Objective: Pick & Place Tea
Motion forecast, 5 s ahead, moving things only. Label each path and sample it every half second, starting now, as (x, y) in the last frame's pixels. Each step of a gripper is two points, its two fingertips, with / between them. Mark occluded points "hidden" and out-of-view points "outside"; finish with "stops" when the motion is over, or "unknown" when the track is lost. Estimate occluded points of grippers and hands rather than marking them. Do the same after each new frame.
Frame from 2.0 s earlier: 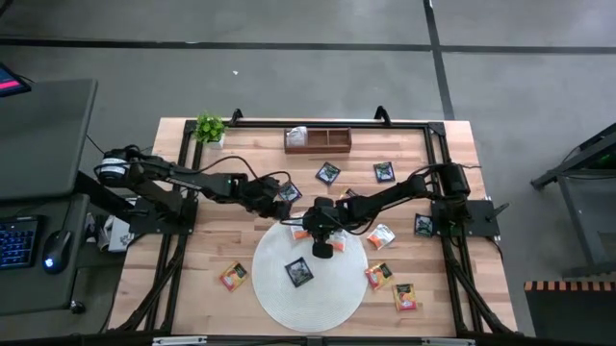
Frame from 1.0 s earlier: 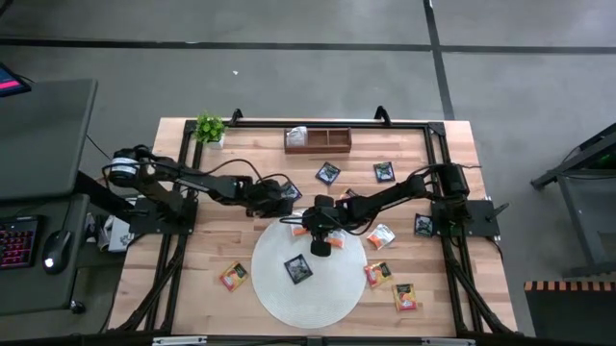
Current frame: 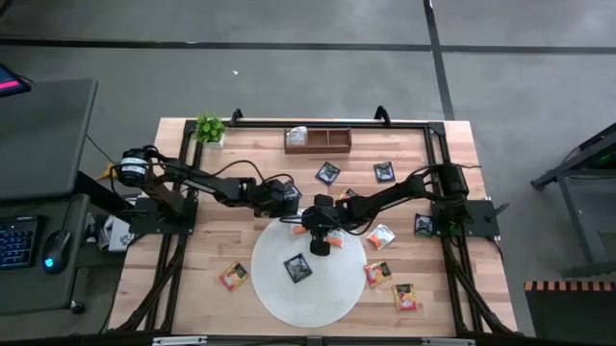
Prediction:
white and orange tea packet: (298, 222) (298, 222) (299, 220) (300, 200) (295, 140) (293, 129) (297, 134) stops
robot's left gripper: (293, 214)/(295, 214) (293, 213)/(293, 213) (297, 212)/(297, 212) (298, 191)/(298, 191) (288, 137)/(288, 137) (288, 122)/(288, 122) (294, 129)/(294, 129) (295, 125)/(295, 125) (295, 130)/(295, 130) stops
robot's right gripper: (306, 229)/(307, 228) (306, 229)/(306, 228) (304, 228)/(304, 227) (321, 220)/(321, 219) (331, 218)/(332, 217) stops

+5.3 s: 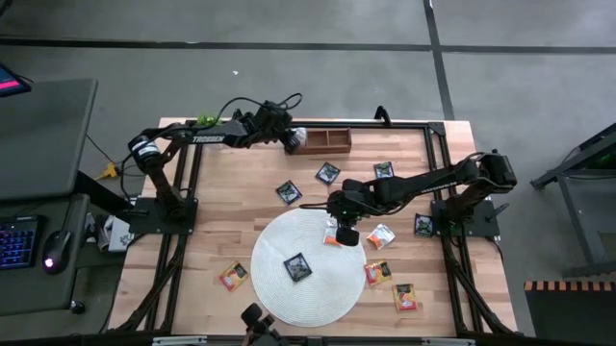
robot's left gripper: (290, 126)/(295, 131) (284, 128)/(290, 133) (275, 153)/(281, 157) (270, 173)/(275, 176) (273, 180)/(278, 183) (274, 178)/(279, 182) (273, 178)/(278, 182) (273, 178)/(278, 182) (270, 181)/(276, 185) (261, 189)/(268, 190) (271, 195)/(278, 195)
robot's right gripper: (336, 218)/(336, 217) (324, 214)/(324, 213) (313, 193)/(314, 193) (302, 198)/(302, 197) (298, 193)/(298, 193) (297, 196)/(297, 195) (295, 195)/(295, 195) (295, 195)/(295, 194) (296, 201)/(296, 200) stops

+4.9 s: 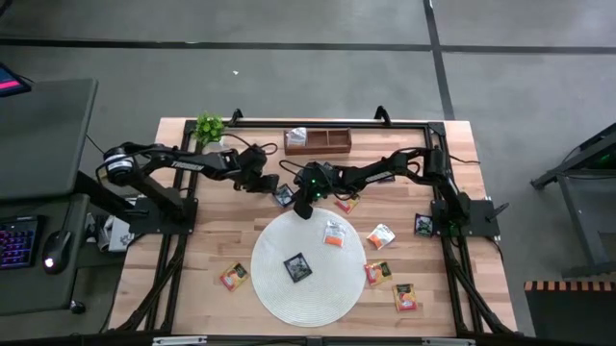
black tea packet: (284, 195) (284, 195) (285, 195) (288, 192) (297, 181) (304, 169) (308, 150) (313, 134) (319, 132) stops
robot's left gripper: (269, 195)/(276, 195) (275, 196)/(281, 196) (277, 194)/(277, 194) (277, 193)/(277, 193) (289, 183)/(289, 183) (300, 164)/(300, 164) (304, 143)/(304, 143) (307, 133)/(307, 133) (315, 128)/(315, 128) stops
robot's right gripper: (295, 200)/(295, 200) (295, 200)/(295, 200) (295, 201)/(295, 200) (296, 195)/(296, 194) (305, 192)/(305, 192) (324, 192)/(325, 192) (350, 185)/(350, 184) (355, 186)/(355, 185) stops

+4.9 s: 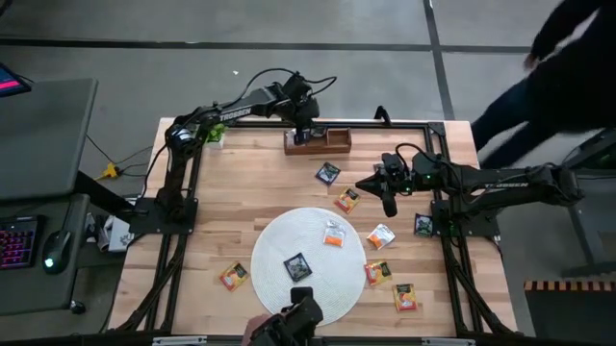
robot's left gripper: (314, 127)/(314, 127) (314, 131)/(314, 131) (314, 129)/(314, 129) (310, 128)/(312, 134) (307, 112)/(309, 119) (274, 112)/(276, 120) (246, 132)/(250, 140) (234, 169)/(238, 175) (235, 198)/(237, 205) (227, 218)/(230, 224) (220, 233)/(225, 238)

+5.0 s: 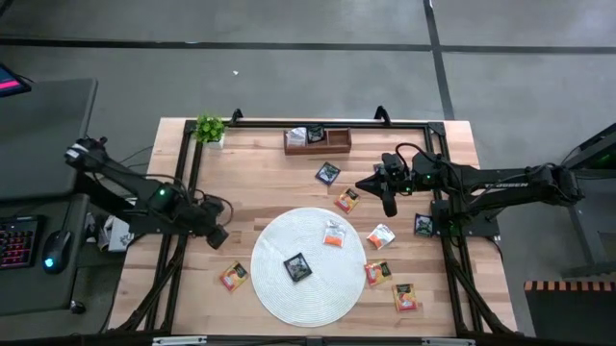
robot's left gripper: (220, 233)/(225, 238) (226, 254)/(231, 261) (229, 256)/(236, 267) (228, 255)/(237, 266) (233, 263)/(242, 273) (232, 262)/(241, 273) (231, 261)/(240, 272) (230, 256)/(240, 267) (229, 255)/(239, 265) (230, 254)/(236, 261) (234, 255)/(234, 255)

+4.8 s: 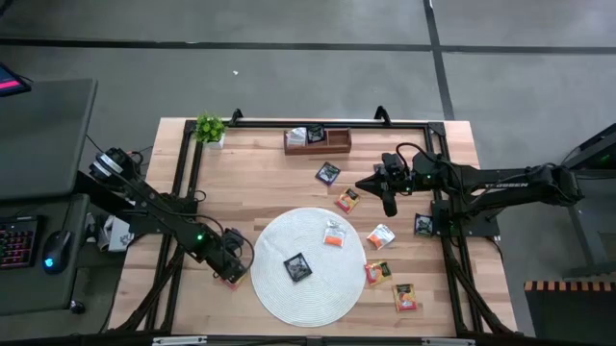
yellow and red tea packet: (234, 275) (236, 271) hidden hidden hidden (298, 197) (315, 181) (326, 172) (330, 173) stops
round white placemat: (309, 267) (309, 266) (310, 255) stops
black tea packet: (297, 268) (298, 266) (298, 254) stops
robot's left gripper: (231, 254)/(234, 257) (235, 250)/(235, 250) (233, 247)/(233, 247) (255, 242)/(255, 242) (279, 212)/(279, 212) (305, 190)/(305, 190) (314, 169)/(314, 169) (320, 164)/(320, 164) (322, 166)/(322, 166) stops
robot's right gripper: (355, 185)/(355, 185) (355, 185)/(355, 185) (355, 185)/(355, 185) (355, 185)/(355, 185) (355, 183)/(355, 183) (356, 172)/(356, 171) (356, 171)/(356, 171) (355, 173)/(355, 172) (355, 169)/(356, 157) (343, 175)/(343, 162) (331, 180)/(330, 169)

